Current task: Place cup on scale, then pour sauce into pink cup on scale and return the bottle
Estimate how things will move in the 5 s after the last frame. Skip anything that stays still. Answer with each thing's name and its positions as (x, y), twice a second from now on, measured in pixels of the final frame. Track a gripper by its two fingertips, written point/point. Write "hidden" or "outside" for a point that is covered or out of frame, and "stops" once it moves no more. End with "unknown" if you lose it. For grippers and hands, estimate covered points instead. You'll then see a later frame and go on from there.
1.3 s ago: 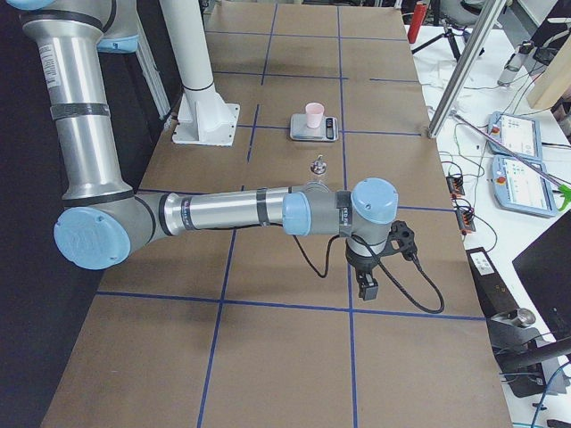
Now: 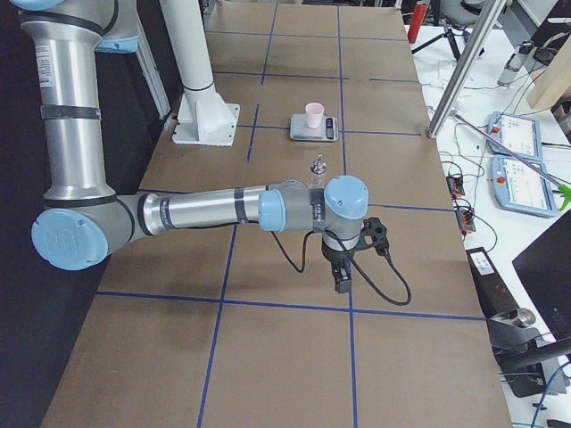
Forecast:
robot's right gripper: (330, 257)/(339, 288) (334, 253)/(342, 283) (334, 248)/(343, 277) (325, 254)/(334, 283) (324, 254)/(332, 283) (324, 254)/(332, 284) (321, 258)/(329, 287) (317, 266)/(324, 295) stops

